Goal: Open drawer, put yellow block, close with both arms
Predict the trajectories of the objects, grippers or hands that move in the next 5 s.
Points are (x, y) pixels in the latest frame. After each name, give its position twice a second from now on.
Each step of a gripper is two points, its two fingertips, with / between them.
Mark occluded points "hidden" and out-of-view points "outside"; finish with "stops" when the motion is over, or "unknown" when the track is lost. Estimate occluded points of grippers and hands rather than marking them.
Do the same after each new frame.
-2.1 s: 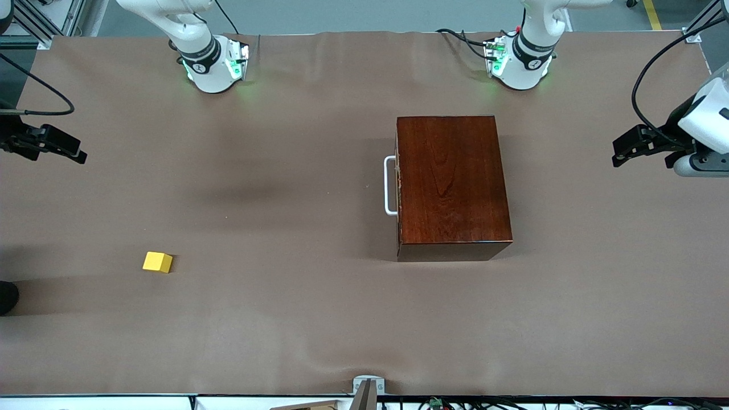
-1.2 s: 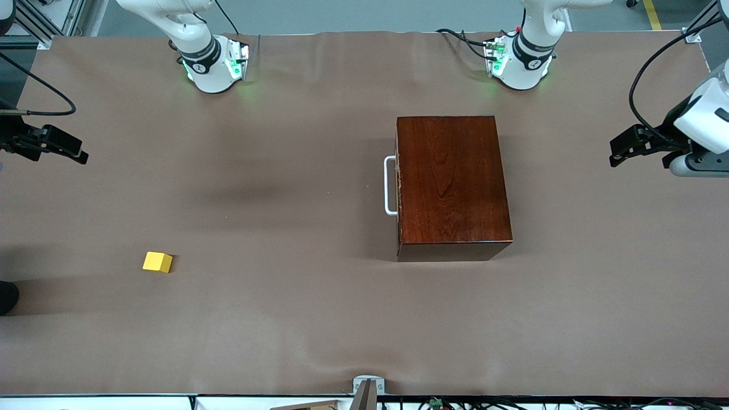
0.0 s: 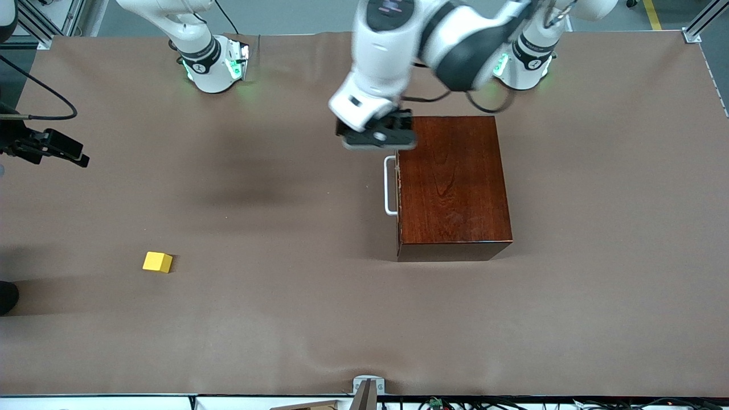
robot's left gripper: (351, 142)/(391, 142) (327, 140)/(363, 139) (336, 178)/(370, 179) (349, 184)/(382, 185) (352, 183)/(385, 184) (354, 183)/(386, 184) (355, 183)/(386, 184) (355, 184)/(386, 185) (355, 185)/(386, 185) stops
robot's right gripper: (42, 160)/(85, 163) (47, 170)/(89, 173) (58, 187)/(99, 190) (73, 213)/(112, 216) (103, 237)/(139, 240) (109, 240)/(144, 243) (112, 240)/(146, 243) (112, 242)/(146, 245) (113, 241)/(146, 245) (130, 240)/(161, 244) (134, 237)/(164, 241)

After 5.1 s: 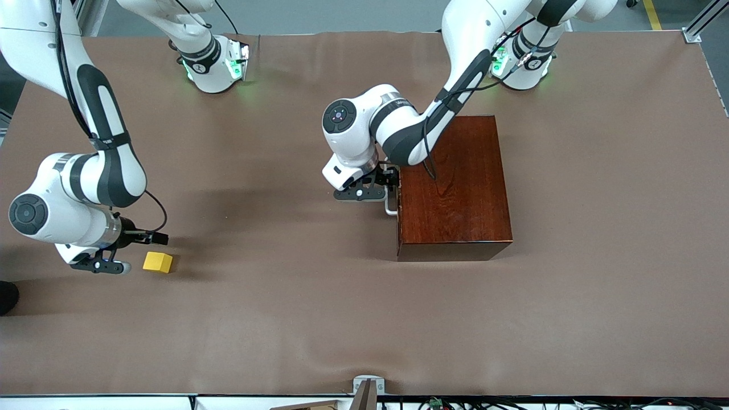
wooden drawer with white handle: (447, 187) (447, 187) (447, 187) (445, 187) (442, 187) (440, 187) (428, 187) (415, 187) (408, 187) (402, 187) (396, 187)
robot's left gripper: (359, 189)/(389, 188) (358, 189)/(389, 188) (357, 189)/(388, 188) (357, 189)/(388, 188) (356, 189)/(387, 188) (348, 189)/(379, 189) (338, 187)/(369, 188) (324, 185)/(356, 188) (317, 184)/(349, 188) (310, 182)/(342, 186) (305, 181)/(337, 186)
robot's right gripper: (134, 237)/(164, 241) (133, 239)/(163, 242) (132, 240)/(163, 243) (131, 243)/(162, 246) (134, 248)/(164, 252) (142, 251)/(172, 253) (142, 256)/(172, 255) (142, 266)/(171, 267) (144, 264)/(172, 264) (152, 263)/(169, 262) (145, 269)/(163, 267)

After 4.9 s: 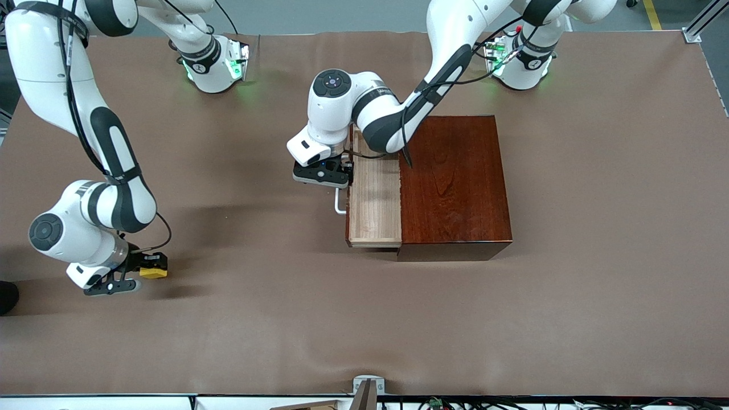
yellow block: (154, 266) (135, 273) (146, 265) (179, 248) (232, 231) (300, 215) (346, 205) (373, 201) stops
robot's left gripper: (306, 181)/(338, 186) (293, 177)/(326, 183) (307, 179)/(344, 181) (420, 178)/(464, 180) (516, 182)/(563, 183) (593, 192)/(640, 185) (621, 187)/(666, 183) (621, 183)/(667, 182) (618, 183)/(664, 183) stops
robot's right gripper: (146, 269)/(164, 266) (125, 278)/(144, 275) (124, 272)/(144, 267) (148, 254)/(168, 244) (219, 236)/(234, 219) (295, 223)/(304, 203) (350, 213)/(353, 194) (371, 210)/(372, 192) (373, 208)/(375, 191) (375, 211)/(377, 184) (374, 215)/(380, 185)

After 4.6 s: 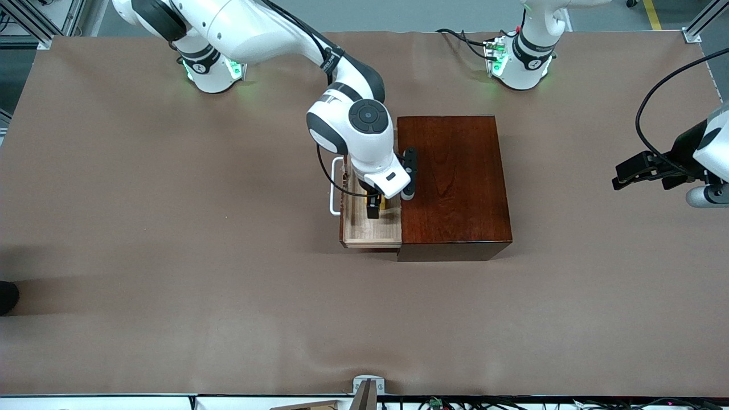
robot's left gripper: (617, 186)/(663, 185) (616, 188)/(662, 187) (614, 188)/(661, 187) (580, 182)/(626, 186) (501, 162)/(547, 177) (447, 149)/(487, 170) (370, 138)/(394, 170) (324, 156)/(332, 188) (326, 164)/(327, 194) (330, 168)/(331, 197) (336, 169)/(336, 199)
robot's right gripper: (375, 213)/(377, 183) (374, 215)/(380, 185) (342, 223)/(356, 192) (262, 232)/(289, 201) (179, 247)/(215, 220) (124, 237)/(167, 215) (61, 182)/(109, 170) (32, 136)/(78, 137) (32, 137)/(76, 139) (34, 137)/(79, 139) (37, 138)/(83, 139)

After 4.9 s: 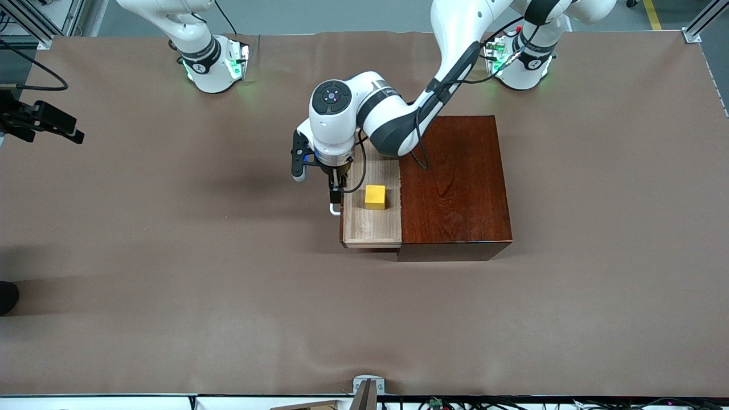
yellow block: (375, 197) (383, 197) (392, 197) (403, 197) hidden hidden hidden hidden hidden hidden hidden
wooden drawer with white handle: (392, 187) (400, 187) (409, 187) (422, 187) (432, 187) (442, 187) stops
robot's left gripper: (336, 169)/(336, 199) (342, 169)/(342, 199) (353, 169)/(354, 199) (369, 168)/(370, 199) (374, 168)/(376, 199) (387, 169)/(389, 199) (393, 168)/(396, 198) (388, 170)/(392, 199) (352, 175)/(369, 200) (395, 174)/(433, 191) (510, 184)/(561, 191)

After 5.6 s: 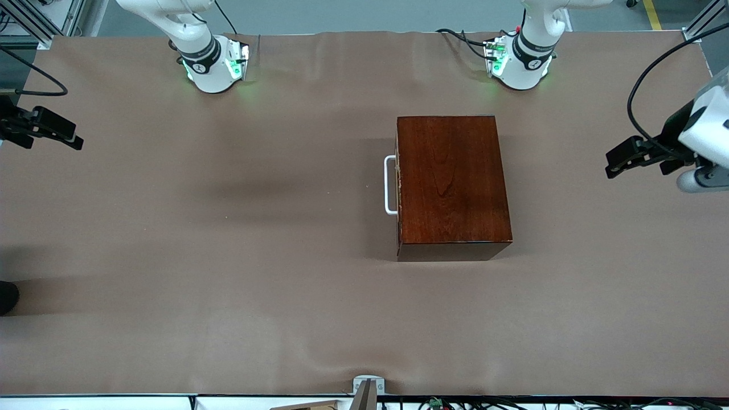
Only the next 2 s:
robot's left gripper: (610, 174)/(661, 171) (610, 163)/(659, 164) (614, 162)/(664, 164) (616, 162)/(666, 164) (608, 153)/(657, 155)

